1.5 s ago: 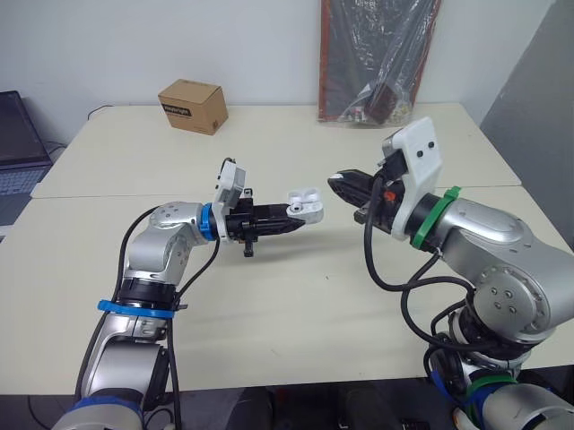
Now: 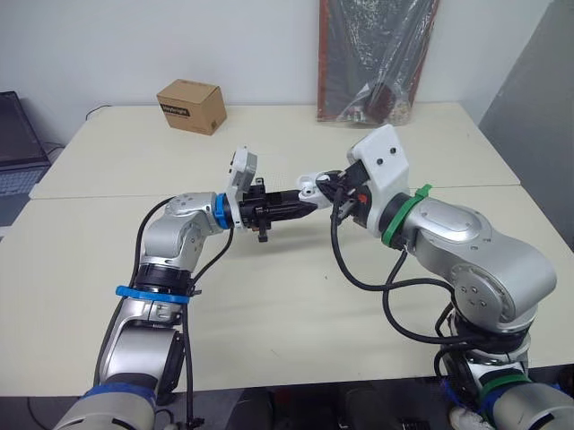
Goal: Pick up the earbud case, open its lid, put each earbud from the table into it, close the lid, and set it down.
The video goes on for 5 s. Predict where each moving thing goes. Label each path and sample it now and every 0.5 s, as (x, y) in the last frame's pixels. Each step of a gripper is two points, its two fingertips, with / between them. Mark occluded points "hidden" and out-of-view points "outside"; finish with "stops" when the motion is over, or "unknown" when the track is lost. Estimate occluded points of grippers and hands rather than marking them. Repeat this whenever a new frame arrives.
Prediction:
white earbud case: (316, 190) (316, 182) (313, 184) (310, 189) (311, 200) (311, 210) (309, 215) (307, 217) (312, 234) (306, 235) (299, 231)
left gripper: (317, 206)/(311, 193) (320, 198)/(313, 186) (316, 200)/(309, 188) (311, 206)/(305, 192) (311, 214)/(305, 200) (310, 223)/(306, 208) (309, 225)/(305, 212) (307, 224)/(304, 215) (313, 240)/(308, 233) (307, 242)/(300, 234) (299, 241)/(287, 231)
right gripper: (316, 183)/(324, 174) (318, 178)/(326, 169) (328, 163)/(335, 155) (336, 153)/(341, 146) (325, 169)/(330, 163) (314, 186)/(319, 180) (320, 193)/(325, 188) (348, 194)/(352, 191) (354, 224)/(358, 220) (352, 231)/(354, 228) (352, 231)/(354, 228)

